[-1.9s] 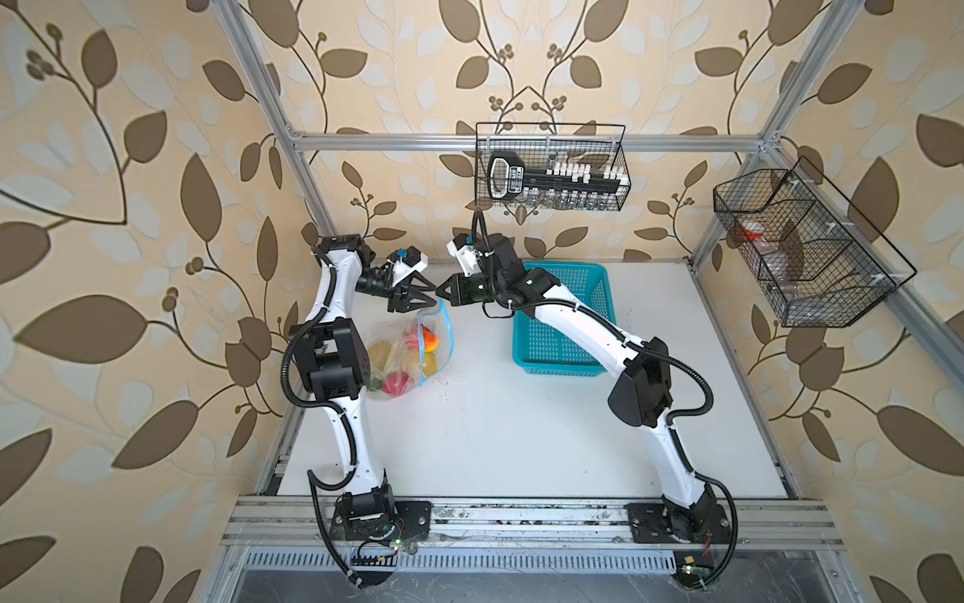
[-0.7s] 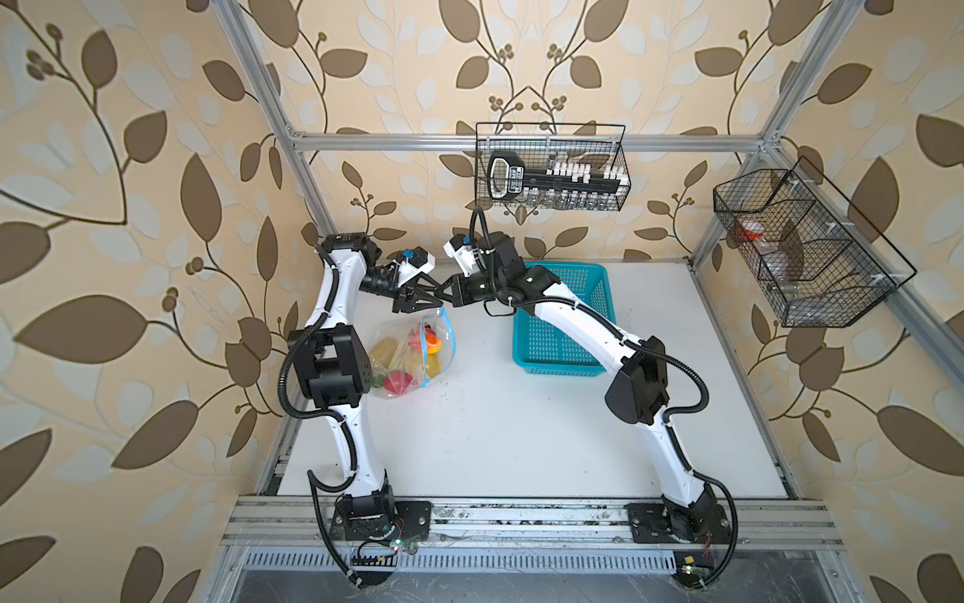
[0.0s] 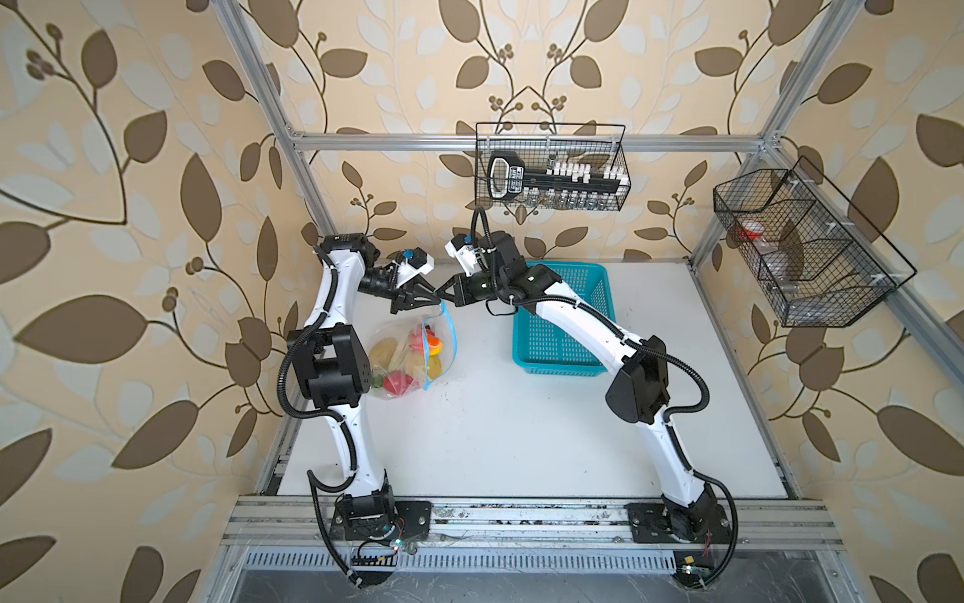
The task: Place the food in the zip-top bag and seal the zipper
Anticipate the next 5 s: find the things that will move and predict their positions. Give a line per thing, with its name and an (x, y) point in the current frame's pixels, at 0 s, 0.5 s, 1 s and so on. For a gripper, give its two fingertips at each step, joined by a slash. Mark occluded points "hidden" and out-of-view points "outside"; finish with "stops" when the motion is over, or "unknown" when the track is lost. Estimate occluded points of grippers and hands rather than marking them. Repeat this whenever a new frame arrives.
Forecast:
clear zip-top bag of food: (411, 351) (413, 351) (413, 345) (414, 342) (414, 341) (414, 338) (414, 333) (419, 327) (426, 320) (430, 314) (434, 309)
left gripper: (441, 301)/(441, 298) (441, 301)/(441, 300) (438, 291)/(438, 288) (441, 289)/(441, 286) (438, 286)/(438, 283) (438, 282)/(438, 279) (435, 276)/(435, 273) (431, 268)/(431, 265) (426, 261)/(426, 258) (423, 254)/(423, 251) (420, 252)/(420, 249)
right gripper: (435, 294)/(435, 291) (437, 295)/(437, 292) (437, 292)/(437, 289) (440, 295)/(440, 292) (441, 301)/(441, 298) (443, 305)/(443, 301) (446, 311)/(446, 308) (452, 315)/(452, 312) (462, 322)/(462, 319) (469, 328)/(469, 325) (475, 331)/(475, 328)

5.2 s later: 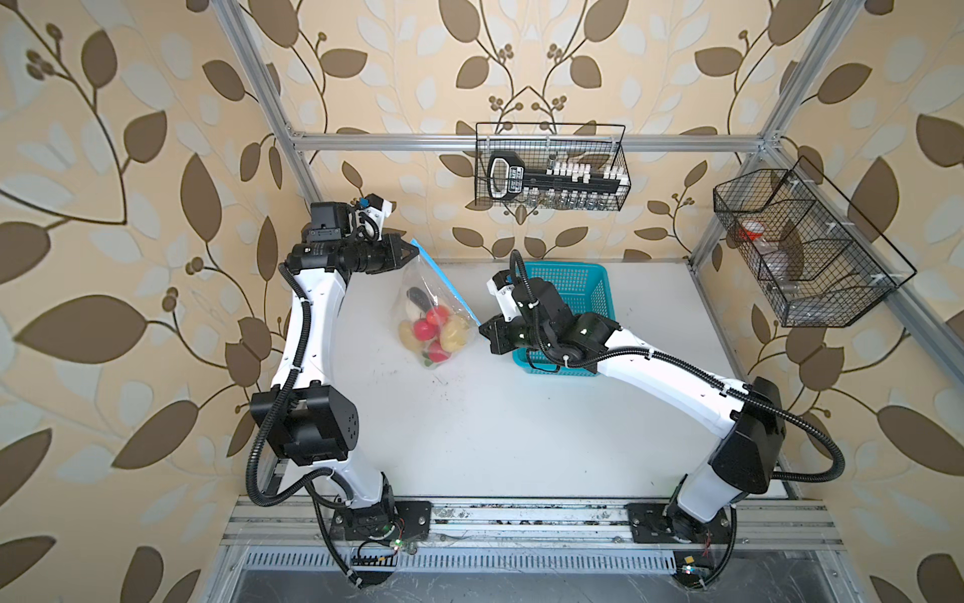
clear zip-top bag of food: (435, 308) (429, 305) (432, 323) (441, 351) (446, 359) (444, 357) (447, 350) stops
left gripper: (419, 252)/(419, 249) (411, 250)/(411, 247) (405, 268)/(405, 265) (399, 298)/(399, 295) (402, 308)/(402, 305) (407, 305)/(405, 301) (413, 298)/(411, 295) (413, 299)/(407, 289) (413, 300)/(404, 283) (412, 307)/(401, 284) (411, 342)/(401, 320)
right gripper: (477, 332)/(477, 329) (481, 330)/(481, 327) (489, 330)/(489, 327) (499, 332)/(499, 329) (493, 318)/(494, 315) (482, 301)/(484, 298) (482, 295)/(484, 292) (499, 302)/(500, 291) (516, 308)/(516, 289) (539, 319)/(538, 294) (581, 346)/(583, 323)

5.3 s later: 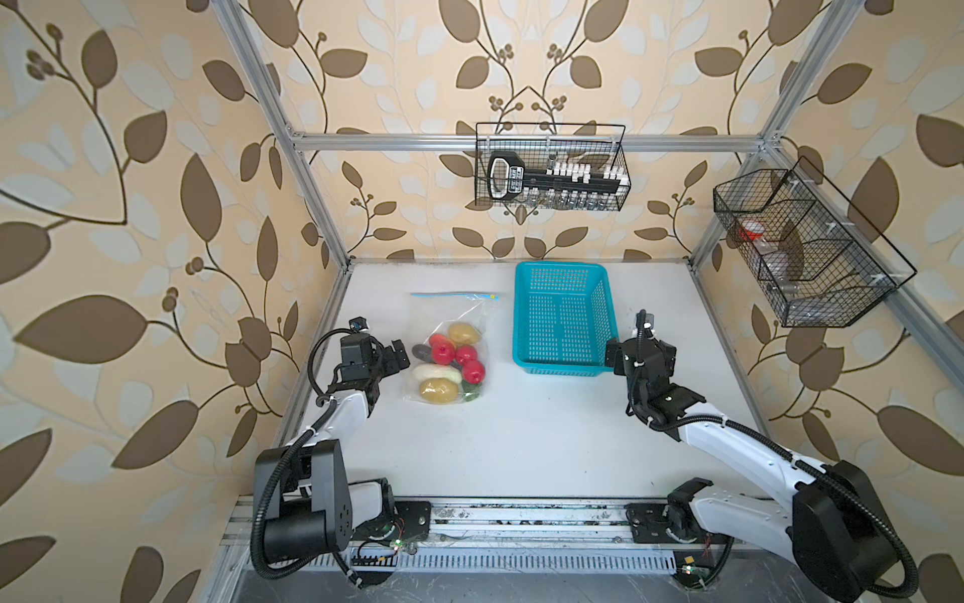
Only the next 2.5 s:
right gripper: (607, 362)/(610, 341) (632, 368)/(641, 343) (636, 376)/(646, 348) (630, 378)/(636, 349) (624, 379)/(628, 350) (622, 380)/(625, 350)

